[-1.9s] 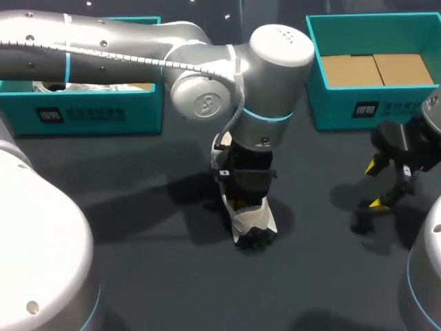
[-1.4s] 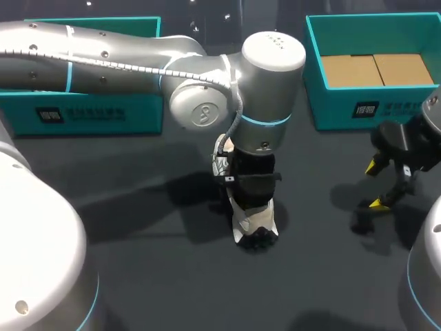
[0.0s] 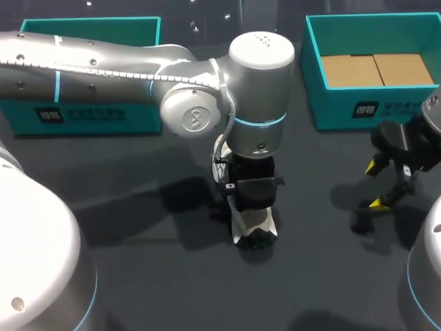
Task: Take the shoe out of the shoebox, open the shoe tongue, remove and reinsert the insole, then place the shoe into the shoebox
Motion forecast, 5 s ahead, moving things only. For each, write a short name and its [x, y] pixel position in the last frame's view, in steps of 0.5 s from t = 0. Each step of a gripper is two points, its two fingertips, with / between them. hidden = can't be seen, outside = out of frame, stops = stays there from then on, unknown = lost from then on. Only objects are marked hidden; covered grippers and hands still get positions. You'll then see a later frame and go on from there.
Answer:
robot's left gripper: [247, 219]/[247, 219] [254, 221]/[254, 221] [249, 211]/[249, 211] [247, 196]/[246, 196] [257, 194]/[243, 197] [261, 187]/[236, 193] [263, 178]/[231, 185] [261, 174]/[230, 181] [252, 153]/[227, 159] [237, 125]/[221, 130] [235, 126]/[222, 130]

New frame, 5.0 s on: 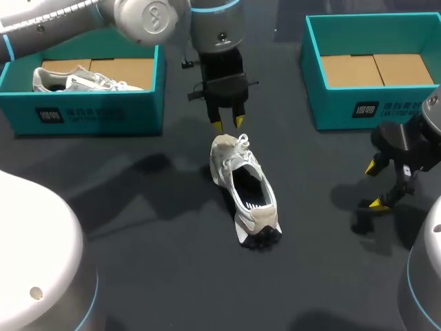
robot's left gripper: [235, 126]/[222, 130] [242, 162]/[230, 165] [246, 171]/[235, 174] [248, 168]/[236, 171] [251, 187]/[240, 190] [252, 166]/[227, 179] [255, 161]/[220, 180] [247, 174]/[225, 204] [240, 175]/[238, 207] [244, 188]/[250, 222] [257, 202]/[266, 235]

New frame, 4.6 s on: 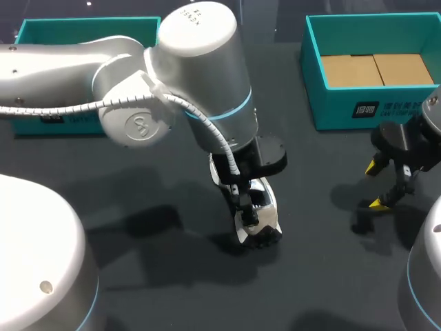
white and beige sneaker: [245, 192] [245, 192] [245, 192] [245, 192] [245, 192] [245, 192] [244, 188] [243, 177] [228, 140] [208, 97] [200, 80]
robot's left gripper: [246, 190]/[252, 224] [259, 204]/[268, 237] [263, 215]/[272, 241] [259, 223]/[268, 247] [258, 226]/[267, 247] [262, 224]/[269, 242] [262, 230]/[266, 240] [262, 227]/[264, 234] [244, 190]/[246, 196] [216, 138]/[217, 144] [210, 126]/[212, 131]

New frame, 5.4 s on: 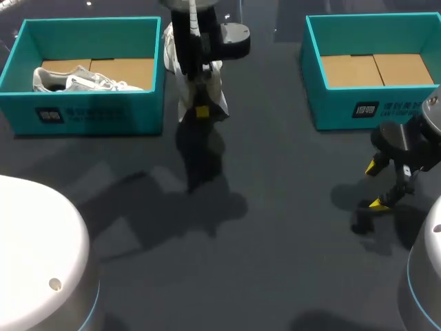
white and beige sneaker: [196, 72] [154, 28] [106, 2] [70, 1] [51, 0] [45, 0] [46, 0] [52, 0] [60, 3] [71, 10] [76, 22]
robot's left gripper: [203, 111]/[204, 116] [157, 57]/[158, 62] [106, 24]/[106, 28] [65, 15]/[64, 19] [40, 11]/[38, 15] [28, 8]/[25, 12] [27, 8]/[23, 11] [10, 6]/[3, 8] [8, 9]/[1, 10] [12, 13]/[5, 13] [21, 22]/[14, 21]

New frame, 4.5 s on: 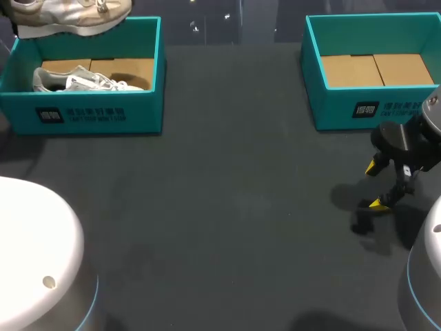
white and beige sneaker: [71, 10] [76, 22] [80, 34] [83, 43] [89, 47] [94, 50] [96, 55] [97, 58] stops
robot's left gripper: [12, 13]/[5, 13] [21, 22]/[14, 21] [27, 37]/[20, 36] [29, 37]/[22, 36] [37, 47]/[30, 46] [45, 47]/[39, 46] [47, 52]/[41, 51] [49, 56]/[43, 55] [51, 58]/[45, 57] [54, 59]/[45, 58] [58, 57]/[42, 55]

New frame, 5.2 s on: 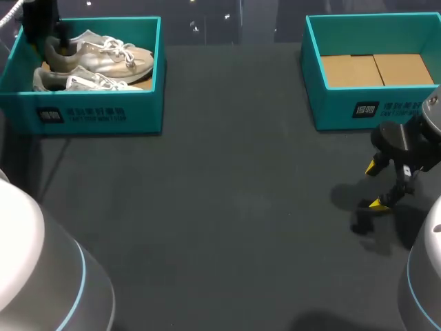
robot's left gripper: [61, 54]/[39, 51] [63, 39]/[31, 36] [51, 32]/[17, 28] [46, 39]/[10, 35] [45, 47]/[9, 43] [45, 66]/[10, 61] [47, 78]/[18, 74] [47, 87]/[22, 83] [53, 93]/[28, 89] [51, 95]/[29, 91] [48, 96]/[34, 93]

